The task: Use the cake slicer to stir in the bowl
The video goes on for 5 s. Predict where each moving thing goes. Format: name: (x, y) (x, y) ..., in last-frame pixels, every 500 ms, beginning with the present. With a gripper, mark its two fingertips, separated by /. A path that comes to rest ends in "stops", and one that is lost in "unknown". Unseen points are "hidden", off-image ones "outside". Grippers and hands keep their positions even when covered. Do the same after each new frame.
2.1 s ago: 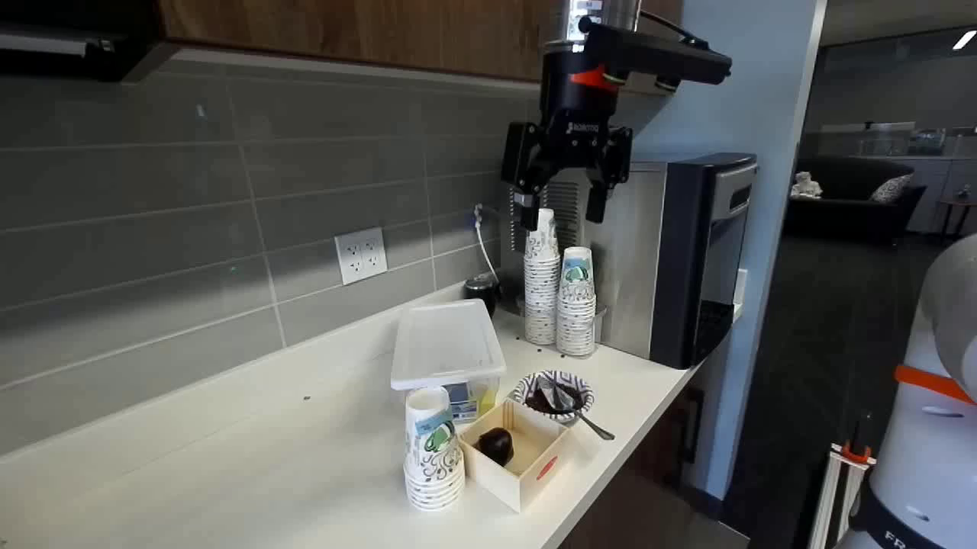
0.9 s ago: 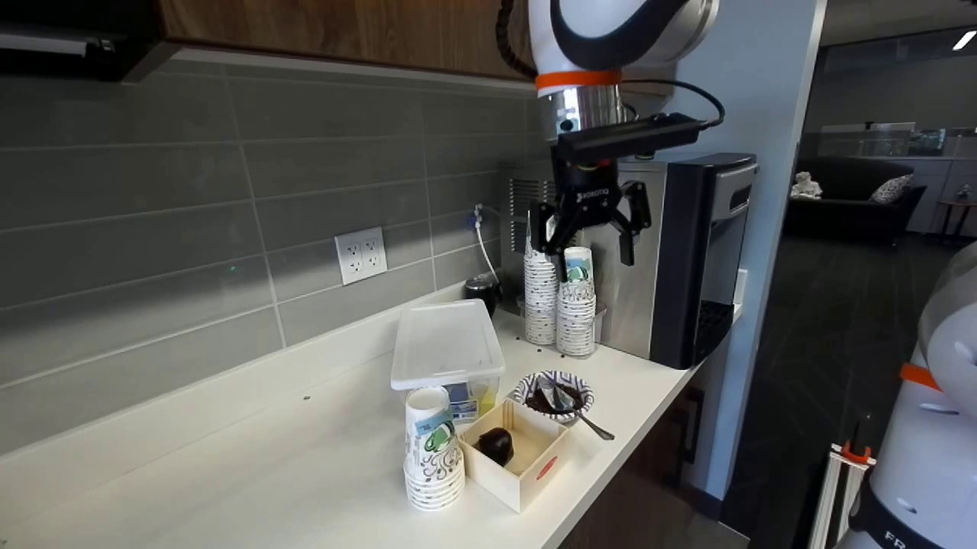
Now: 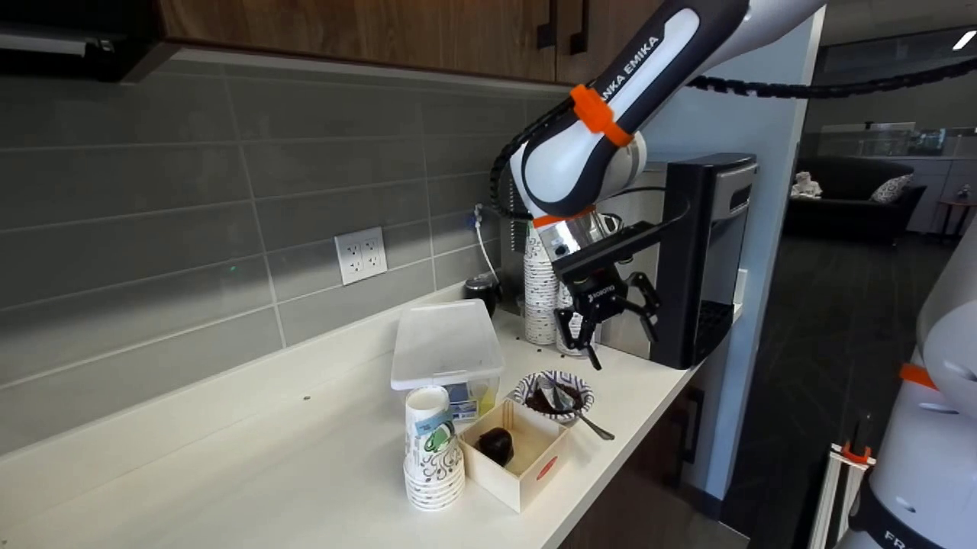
metal cake slicer: (574, 407) (574, 407) (574, 407) (574, 407) (574, 407) (576, 408) (580, 409) (582, 408) (577, 400) (571, 374) (577, 355)
gripper: (651, 341)/(600, 366) (644, 367)/(597, 392) (636, 391)/(592, 419) (630, 404)/(589, 434) (629, 409)/(588, 440) (630, 413)/(594, 441) (621, 425)/(607, 436) (611, 431)/(610, 432) (606, 425)/(605, 426) (593, 399)/(591, 400) (600, 372)/(598, 372)

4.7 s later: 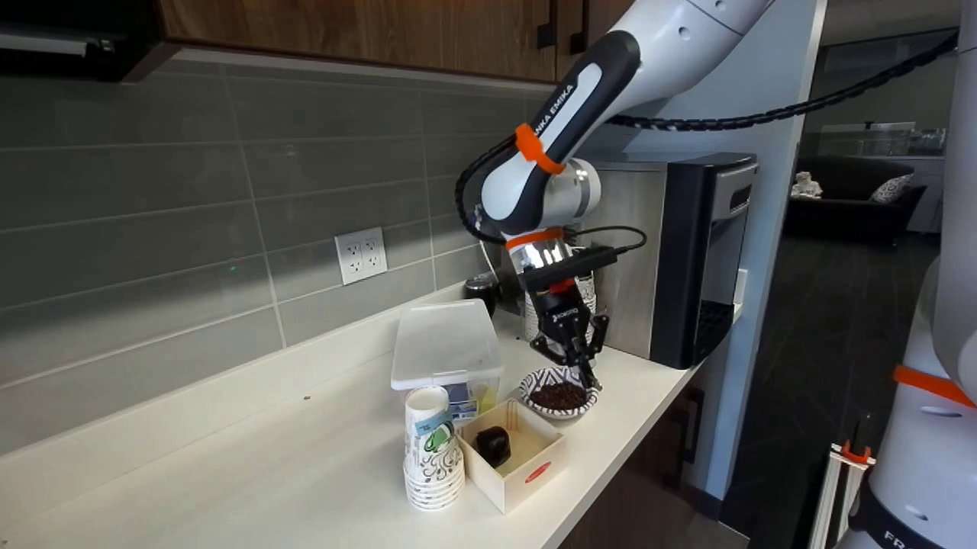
metal cake slicer: (569, 363) (581, 352) (568, 362) (554, 374) (543, 384) (551, 388) (558, 386) (554, 383) (547, 385) (545, 390) (550, 394)
gripper: (592, 386)/(590, 387) (601, 372)/(600, 372) (581, 381)/(579, 381) (549, 390)/(547, 389) (539, 399)/(537, 399) (550, 399)/(549, 399) (563, 391)/(561, 391) (555, 396)/(553, 396) (541, 399)/(539, 399) (538, 399)/(536, 399) (549, 396)/(547, 396)

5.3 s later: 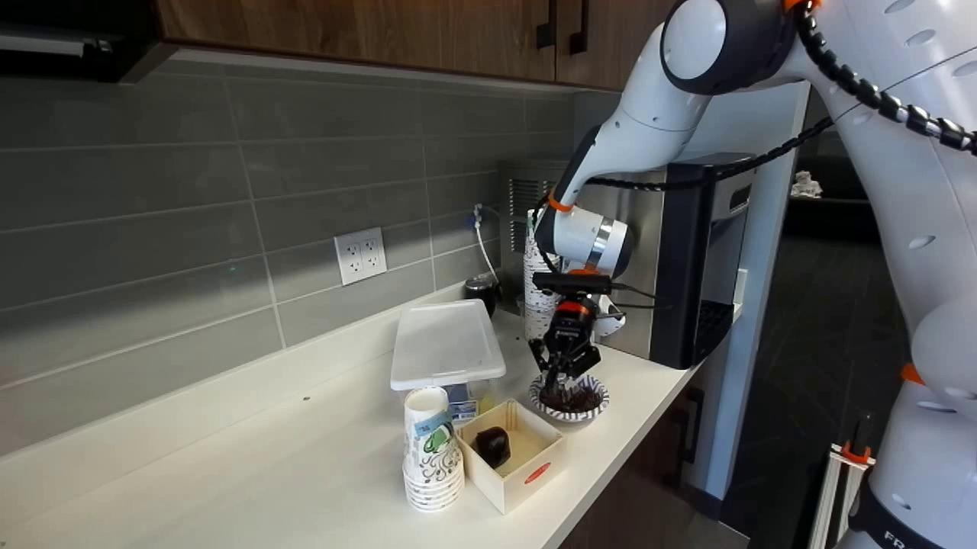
metal cake slicer: (554, 390) (546, 389) (534, 389) (540, 379) (543, 376) (545, 377) (547, 378) (542, 382) (538, 386) (556, 392) (562, 383)
gripper: (552, 396)/(550, 395) (536, 403)/(534, 403) (521, 402)/(520, 401) (527, 383)/(525, 383) (548, 369)/(546, 369) (552, 375)/(550, 374) (544, 382)/(542, 381) (526, 384)/(525, 383) (527, 383)/(525, 381) (548, 385)/(546, 384) (559, 378)/(558, 377)

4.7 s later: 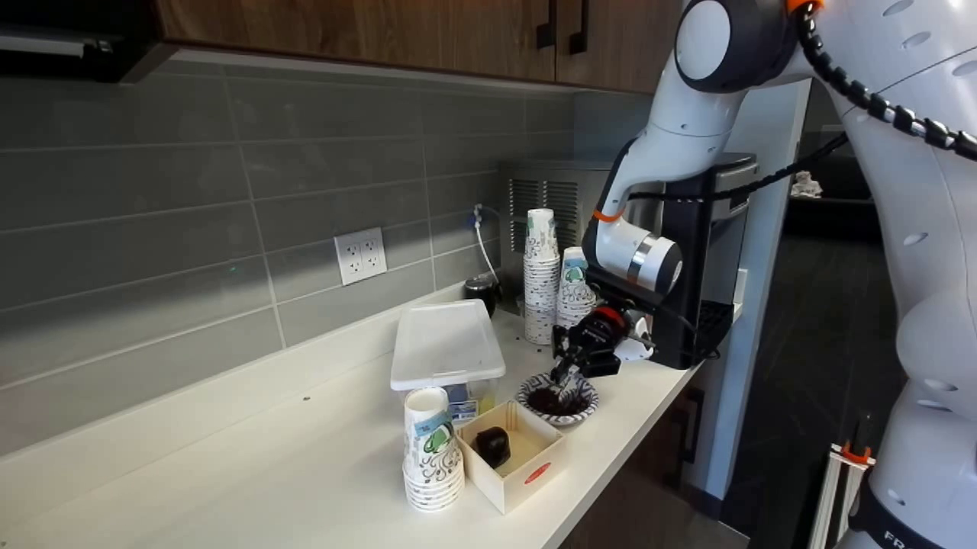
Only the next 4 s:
metal cake slicer: (565, 386) (559, 380) (551, 381) (540, 393) (539, 395) (548, 388) (550, 388) (549, 392) (548, 396)
blue patterned bowl with dark contents: (557, 400) (561, 398) (562, 398) (557, 402) (561, 407) (575, 403) (581, 400) stops
gripper: (557, 381)/(555, 380) (556, 378)/(555, 377) (545, 380)/(544, 379) (530, 394)/(529, 393) (528, 397)/(527, 397) (535, 391)/(533, 390) (539, 392)/(537, 391) (534, 404)/(532, 403) (546, 421)/(519, 406)

